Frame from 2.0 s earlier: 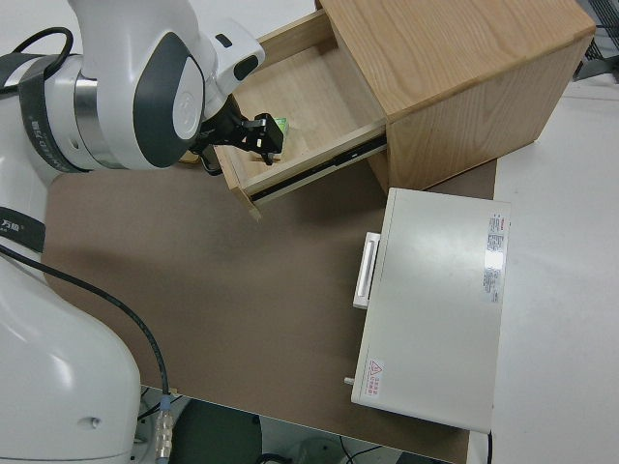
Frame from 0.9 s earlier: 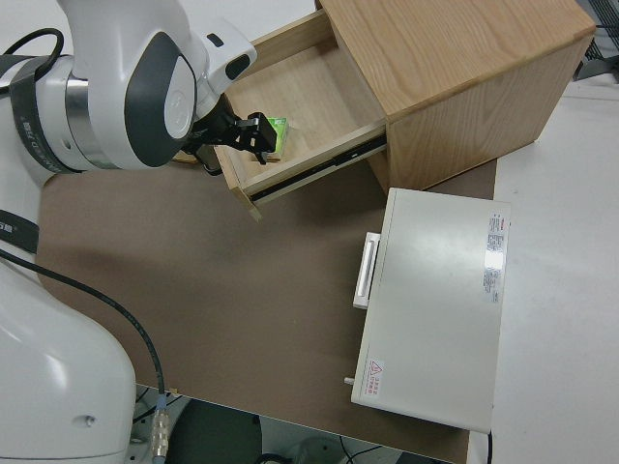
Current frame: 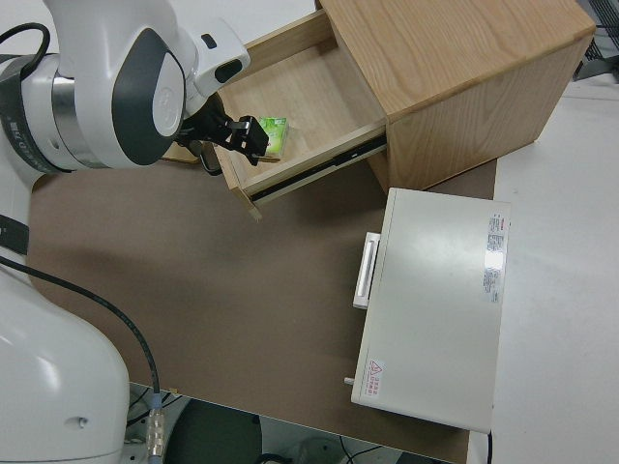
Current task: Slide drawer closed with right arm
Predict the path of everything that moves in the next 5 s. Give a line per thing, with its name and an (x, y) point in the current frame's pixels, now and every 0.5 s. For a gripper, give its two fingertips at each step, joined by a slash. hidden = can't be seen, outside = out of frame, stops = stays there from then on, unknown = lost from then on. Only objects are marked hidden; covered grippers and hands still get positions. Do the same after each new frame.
black robot gripper: (254, 164)/(264, 152) (214, 172)/(224, 160) (174, 180)/(185, 168) (144, 188)/(156, 178) (137, 200)/(147, 190) (129, 211)/(139, 202) (135, 213)/(144, 205) (147, 211)/(156, 202) (162, 198)/(171, 190) (178, 183)/(187, 174) (189, 174)/(197, 165)

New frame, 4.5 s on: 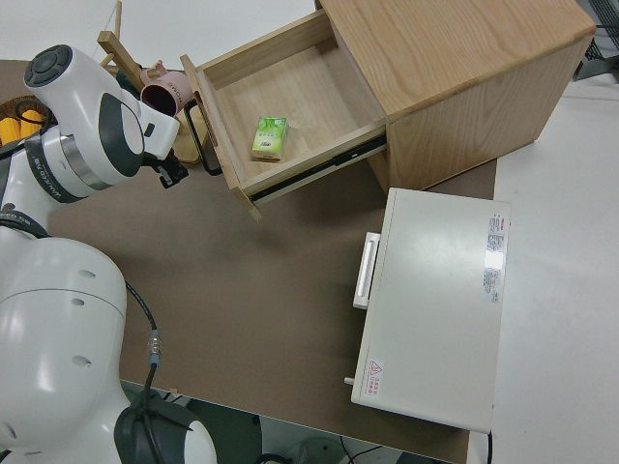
wooden drawer with black handle: (284, 112) (288, 110) (292, 109) (302, 104) (324, 95) (345, 85) (365, 76) (383, 68) (401, 59) (410, 55) (410, 55)
small green tissue pack: (270, 138) (274, 136) (279, 134) (289, 129) (311, 119) (334, 109) (347, 102) hidden hidden hidden hidden
black robot gripper: (179, 182)/(188, 173) (190, 173)/(198, 164) (201, 165)/(209, 156) (216, 157)/(224, 148) (242, 150)/(250, 141) (268, 143)/(275, 134) (292, 137)/(299, 128) (312, 133)/(320, 125) (333, 130)/(341, 122) (344, 127)/(351, 119) (342, 125)/(350, 117)

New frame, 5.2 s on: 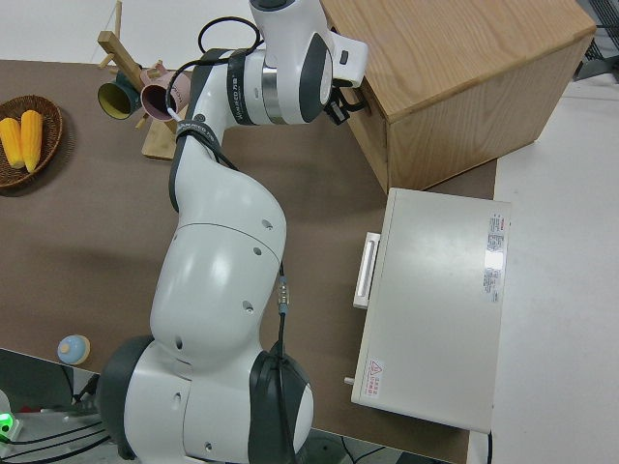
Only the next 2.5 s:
black robot gripper: (341, 124)/(349, 116) (307, 116)/(316, 109) (291, 125)/(299, 116) (277, 135)/(285, 124) (266, 147)/(274, 134) (261, 155)/(269, 143)

